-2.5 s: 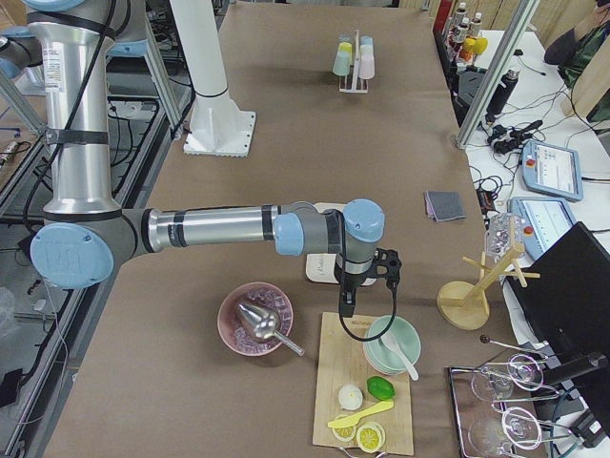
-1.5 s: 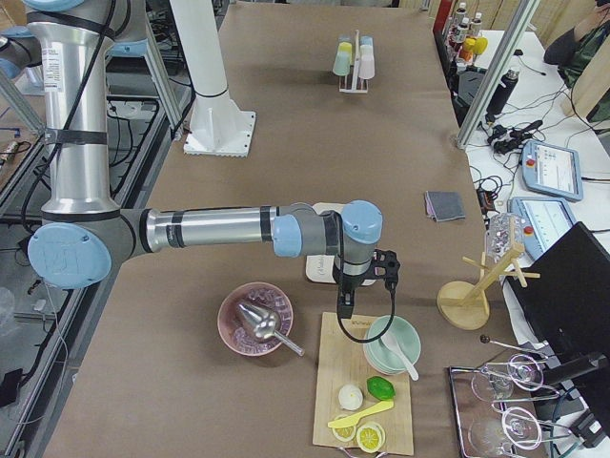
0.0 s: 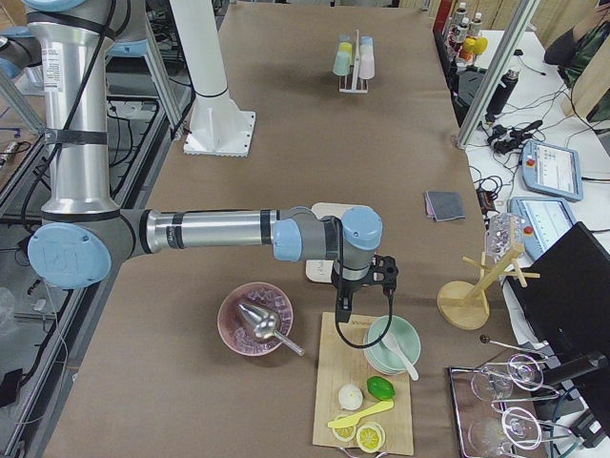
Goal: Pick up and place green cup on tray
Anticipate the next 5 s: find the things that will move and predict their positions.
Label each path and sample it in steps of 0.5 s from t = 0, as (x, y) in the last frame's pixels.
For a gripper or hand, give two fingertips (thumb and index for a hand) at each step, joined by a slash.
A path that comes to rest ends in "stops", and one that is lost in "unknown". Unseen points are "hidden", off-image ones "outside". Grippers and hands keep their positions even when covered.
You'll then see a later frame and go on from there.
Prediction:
robot's left gripper: outside/(331, 7) (346, 4)/(337, 14) (347, 17)/(334, 27) (360, 16)/(342, 25) (354, 28)/(335, 33) (344, 37)/(325, 38) (340, 38)/(321, 37) (337, 41)/(318, 39) (339, 49)/(320, 46) (338, 53)/(321, 48) (338, 59)/(321, 53)
robot's right gripper: (343, 287)/(342, 318) (348, 286)/(348, 317) (354, 268)/(353, 297) (341, 259)/(343, 287) (335, 267)/(337, 294) (337, 269)/(340, 294) (338, 273)/(340, 296) (338, 273)/(340, 294) (338, 274)/(340, 291) stops

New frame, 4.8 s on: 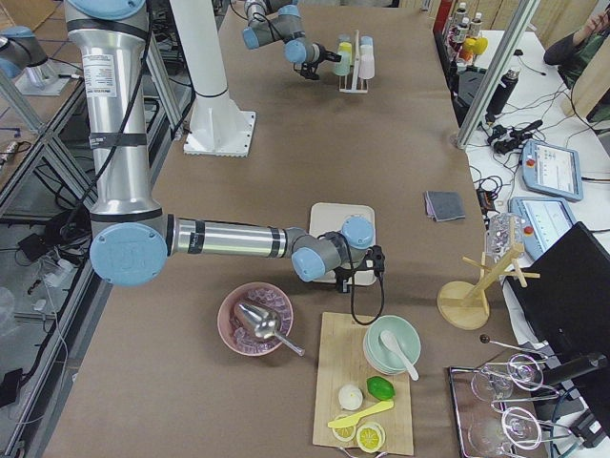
green cup: (341, 64) (341, 64) (341, 64) (341, 64) (341, 64) (341, 64) (341, 63) (341, 58) (340, 50) (339, 43) (340, 59)
cream tray: (341, 243) (340, 242) (342, 237) (349, 212) (358, 181) (367, 151) (364, 136) (358, 134) (354, 136) (349, 137) (349, 138)
robot's left gripper: (337, 58)/(320, 52) (340, 60)/(323, 55) (342, 62)/(326, 57) (345, 63)/(329, 58) (347, 63)/(331, 58) (349, 60)/(334, 55) (348, 59)/(337, 55) (350, 56)/(338, 52) (349, 37)/(337, 34) (346, 31)/(333, 33) (337, 46)/(327, 58)
robot's right gripper: (339, 279)/(339, 287) (338, 281)/(338, 285) (340, 277)/(341, 278) (359, 252)/(359, 254) (378, 212)/(378, 213) (371, 176)/(371, 177) (359, 161)/(359, 162) (358, 154)/(358, 155) (351, 154)/(351, 155) (349, 158)/(349, 159) (348, 160)/(348, 161)

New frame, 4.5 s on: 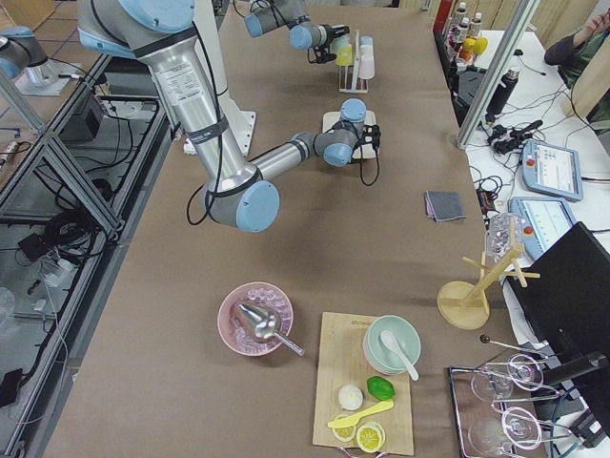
green cup: (339, 42) (340, 61) (345, 78) (353, 94) hidden hidden hidden (369, 120) (365, 122) (361, 125) (357, 127)
robot's left gripper: (345, 31)/(333, 34) (337, 48)/(327, 61) (342, 76)/(336, 90) (353, 97)/(349, 107) (358, 110)/(354, 119) (363, 120)/(360, 130) (369, 121)/(366, 131) (371, 124)/(369, 133) (369, 127)/(367, 136) (364, 130)/(362, 138) (361, 130)/(358, 140)
robot's right gripper: (348, 158)/(348, 159) (348, 160)/(348, 161) (360, 149)/(360, 163) (381, 150)/(380, 174) (382, 171)/(384, 196) (366, 177)/(373, 197) (352, 206)/(361, 226) (343, 243)/(350, 269) (332, 271)/(336, 300) (333, 285)/(336, 317) (340, 281)/(339, 313)

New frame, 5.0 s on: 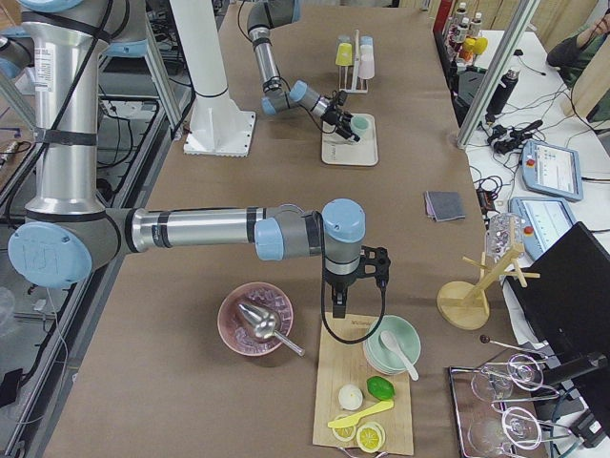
human hand: (603, 30)/(608, 25) (603, 27)/(608, 23) (603, 25)/(608, 20) (602, 23)/(608, 18) (602, 23)/(608, 17) (603, 24)/(608, 19) (603, 21)/(608, 16) (603, 18)/(608, 12) (602, 16)/(608, 9) (602, 18)/(608, 12) outside
robot's left gripper: (361, 130)/(359, 140) (357, 126)/(353, 135) (352, 116)/(345, 126) (351, 114)/(341, 124) (362, 106)/(350, 116) (380, 88)/(369, 100) (395, 53)/(388, 65) (388, 10)/(387, 20) outside/(357, 1) outside outside

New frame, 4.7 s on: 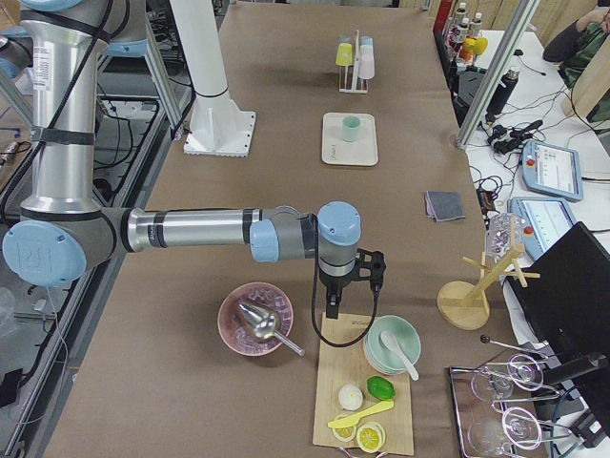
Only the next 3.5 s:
human hand: (602, 19)/(608, 13) outside outside outside outside outside outside (560, 66)/(559, 73)

